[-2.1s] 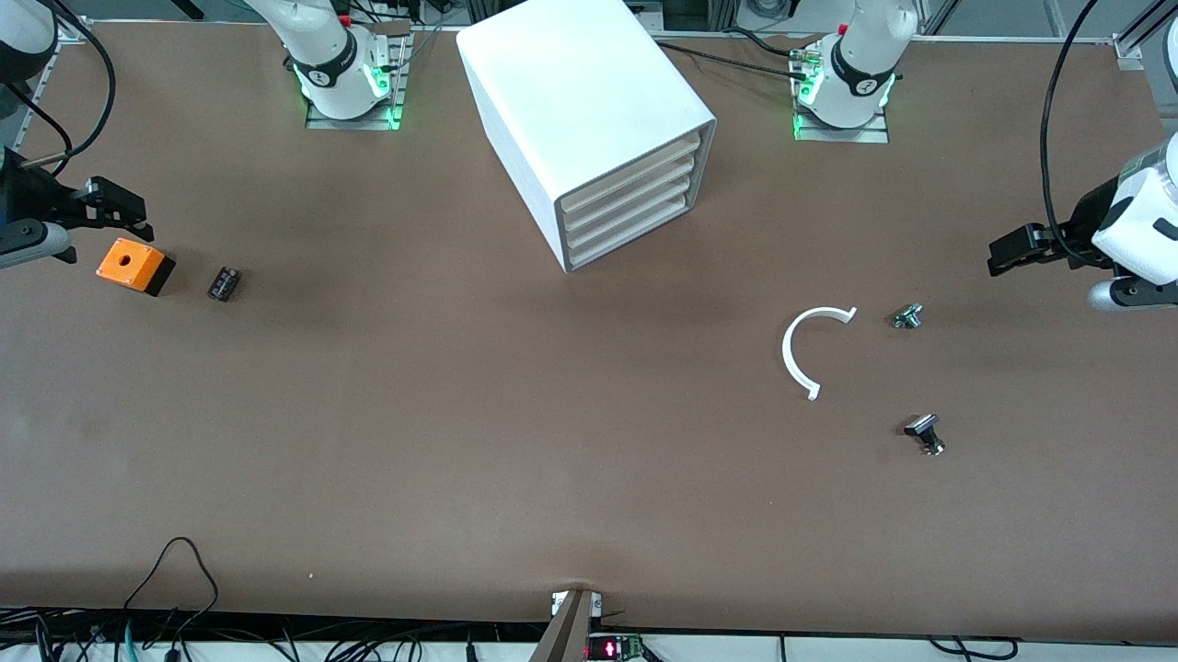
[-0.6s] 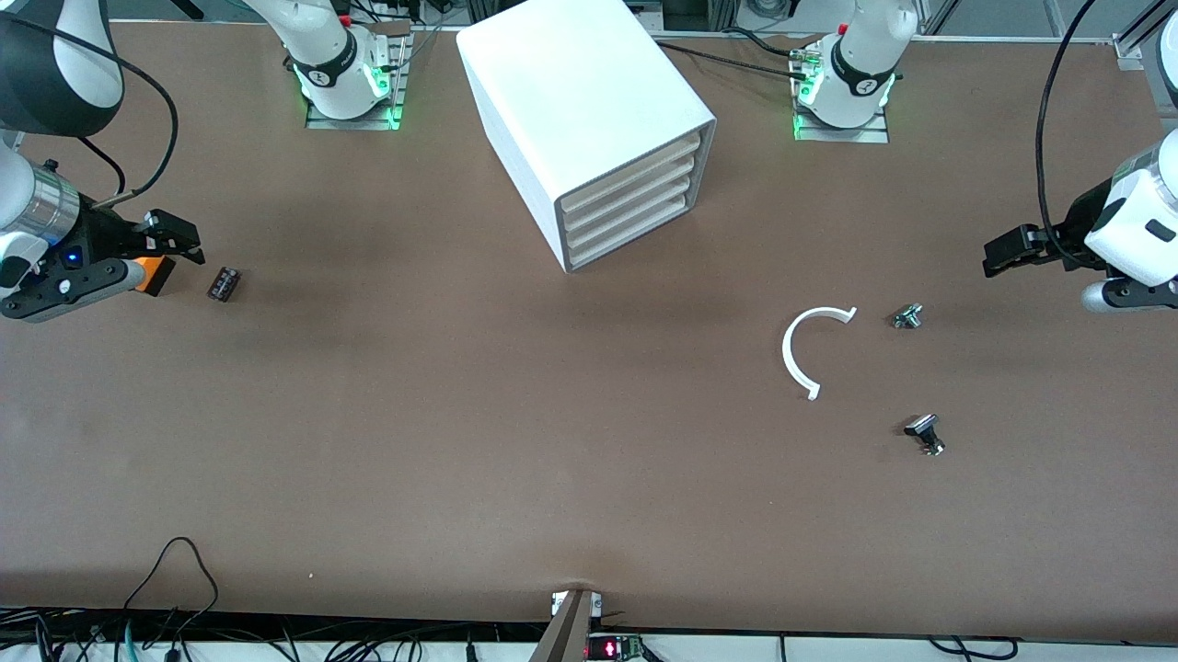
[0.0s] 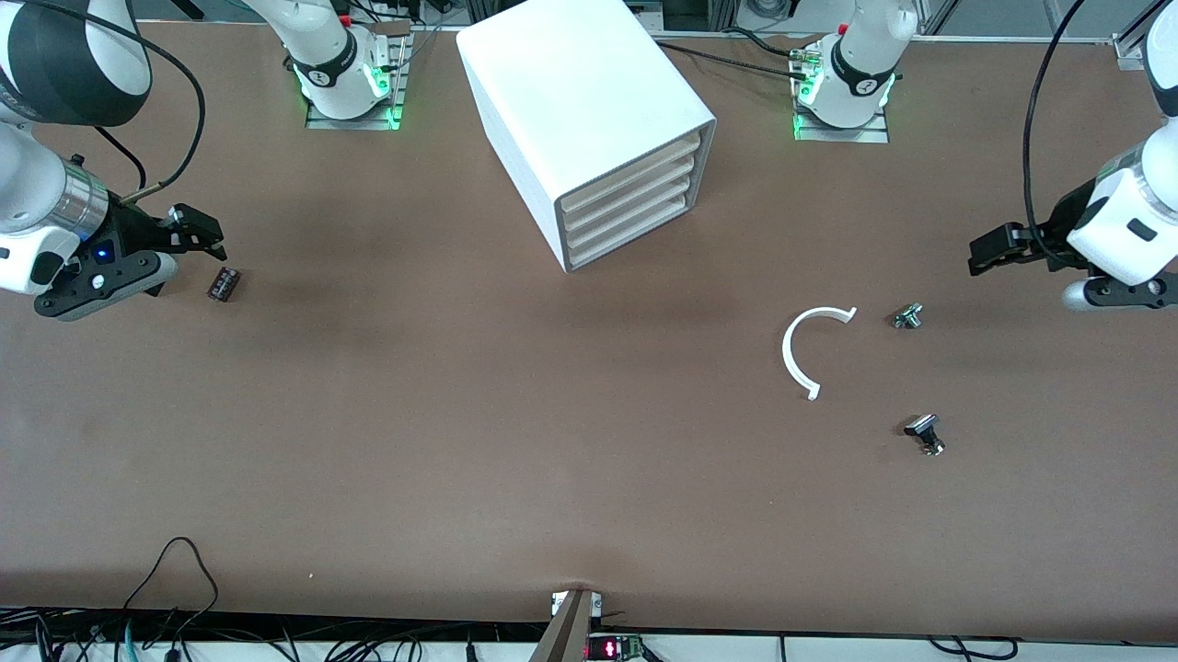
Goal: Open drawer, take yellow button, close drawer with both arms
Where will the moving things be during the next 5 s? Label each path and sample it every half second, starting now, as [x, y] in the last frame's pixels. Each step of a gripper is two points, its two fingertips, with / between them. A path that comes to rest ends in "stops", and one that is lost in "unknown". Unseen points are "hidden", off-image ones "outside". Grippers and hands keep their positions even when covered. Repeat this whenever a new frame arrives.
robot's left gripper: [971, 268]/[1043, 265] [897, 255]/[960, 256] [765, 218]/[808, 227] [698, 177]/[729, 190] [651, 155]/[680, 172] [636, 151]/[661, 165] [638, 161]/[663, 174] [654, 164]/[671, 186] [653, 145]/[668, 169] [649, 148]/[656, 160] [650, 151]/[652, 155]
robot's right gripper: [155, 284]/[219, 256] [151, 285]/[213, 252] [149, 287]/[209, 251] [147, 291]/[204, 248] [147, 292]/[203, 248] [188, 299]/[240, 248] [227, 319]/[275, 265] [244, 318]/[290, 264] [307, 308]/[346, 251] [308, 322]/[348, 264] [394, 301]/[421, 239]

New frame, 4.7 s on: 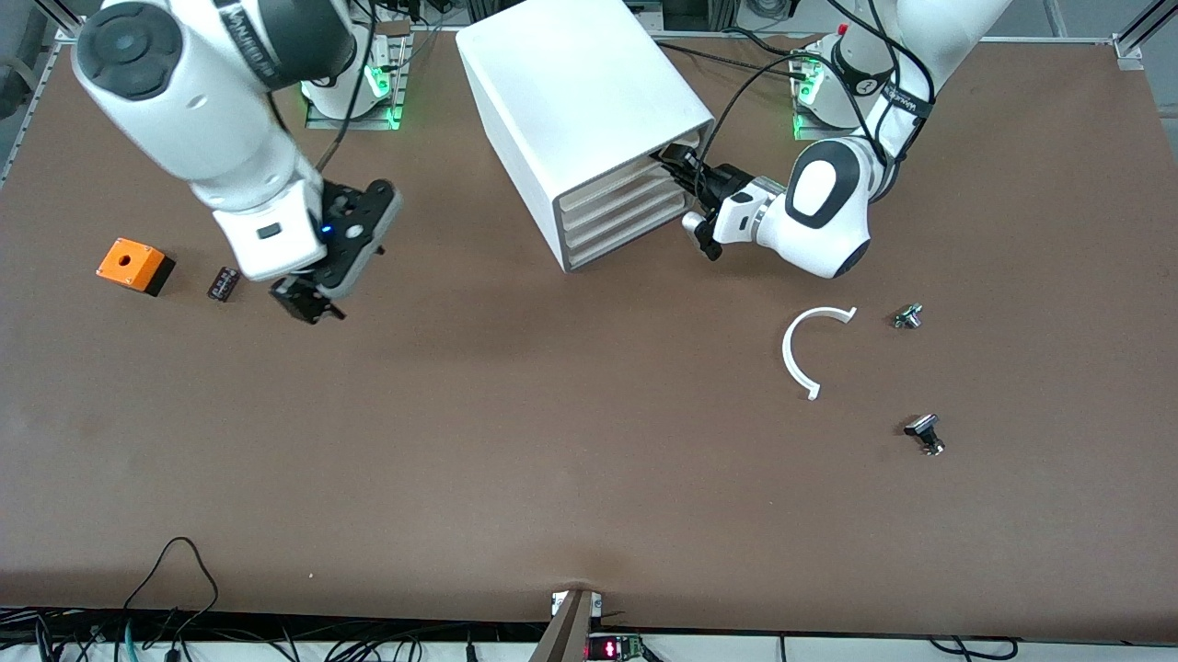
white drawer: [609, 125] [616, 141] [639, 179] [655, 205] stops
yellow button with black body: hidden hidden [648, 210] [653, 217] [657, 222] [657, 222] [657, 222] [657, 222] [664, 222] [656, 220] [598, 256]
robot's left gripper: [650, 150]/[653, 155] [660, 165]/[662, 169] [690, 217]/[692, 220] [704, 240]/[709, 246] [732, 249]/[754, 270] [826, 268]/[872, 289] [901, 252]/[963, 265] [937, 243]/[1006, 250] [957, 247]/[1030, 249] [994, 254]/[1068, 251] [987, 256]/[1061, 253]
robot's right gripper: [341, 314]/[377, 255] [436, 286]/[456, 224] [466, 292]/[482, 232] [540, 248]/[541, 189] [606, 244]/[594, 187] [643, 242]/[626, 189] [650, 255]/[633, 205] [652, 258]/[634, 211] [653, 248]/[644, 227] [645, 243]/[641, 222] [568, 279]/[572, 254]

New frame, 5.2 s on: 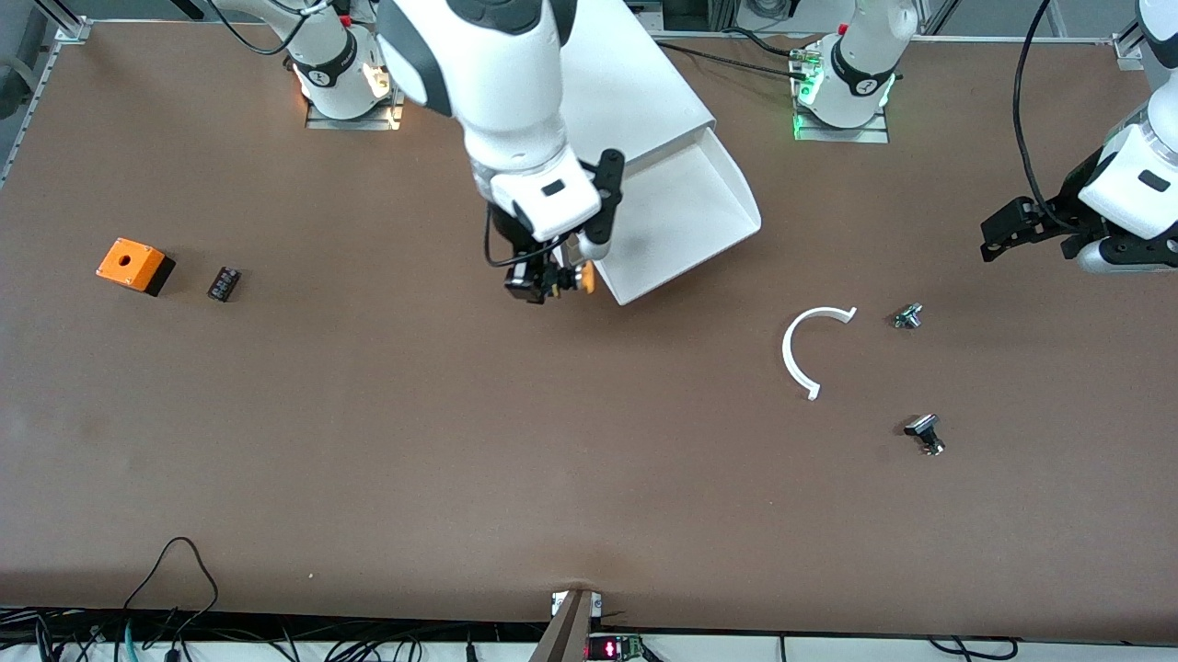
white drawer: [659, 211] [659, 211] [659, 211] [659, 211] [659, 211] [659, 211] [659, 211] [645, 192] [620, 148] [612, 132] [609, 125]
yellow button with black body: [565, 278] [484, 339] [436, 366] hidden [289, 338] stops
robot's left gripper: [985, 256]/[1059, 254] [985, 257]/[1058, 255] [981, 267]/[1055, 265] [917, 268]/[983, 250] [801, 291]/[854, 265] [728, 295]/[780, 277] [684, 286]/[732, 270] [663, 270]/[710, 252] [631, 221]/[679, 206] [620, 194]/[668, 180] [646, 219]/[694, 203]
robot's right gripper: [537, 300]/[544, 275] [450, 350]/[466, 326] [405, 359]/[431, 345] [351, 358]/[376, 347] [281, 343]/[303, 329] [266, 320]/[286, 306] [259, 332]/[276, 317] [235, 347]/[272, 310] [212, 370]/[257, 325] [198, 339]/[245, 294] [203, 324]/[265, 296]

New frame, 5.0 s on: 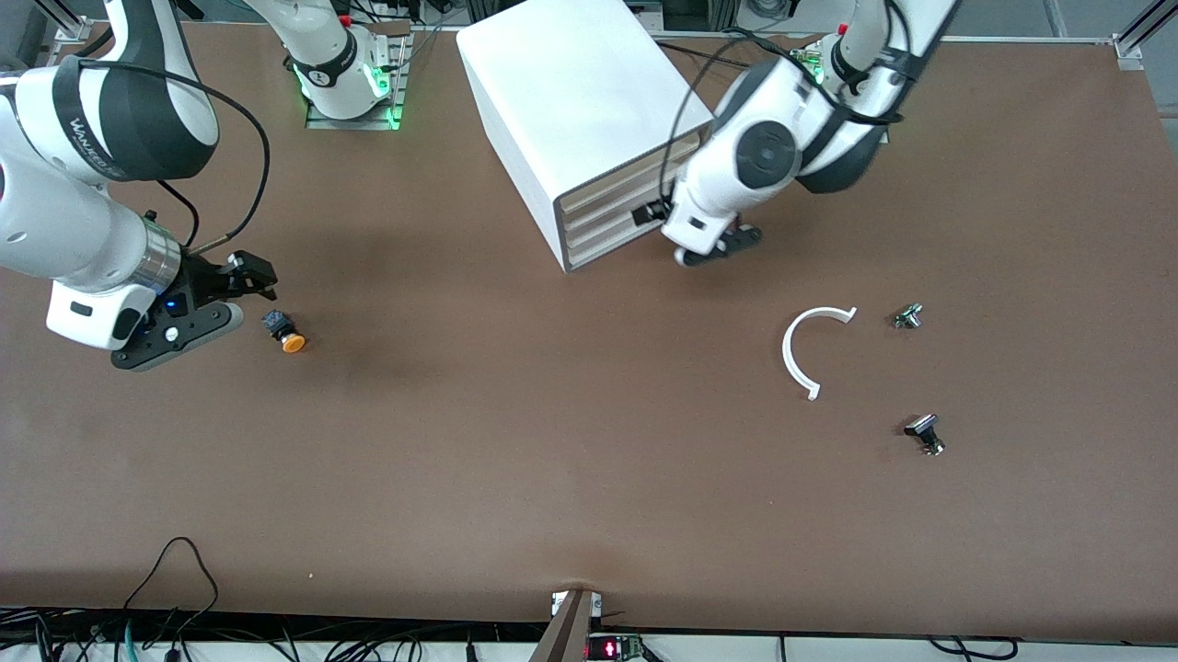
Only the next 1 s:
robot's left gripper: [645, 218]/[693, 203] [755, 275]/[808, 266] [891, 270]/[955, 273]
robot's right gripper: [203, 324]/[266, 296] [42, 281]/[121, 268] [27, 239]/[103, 236]

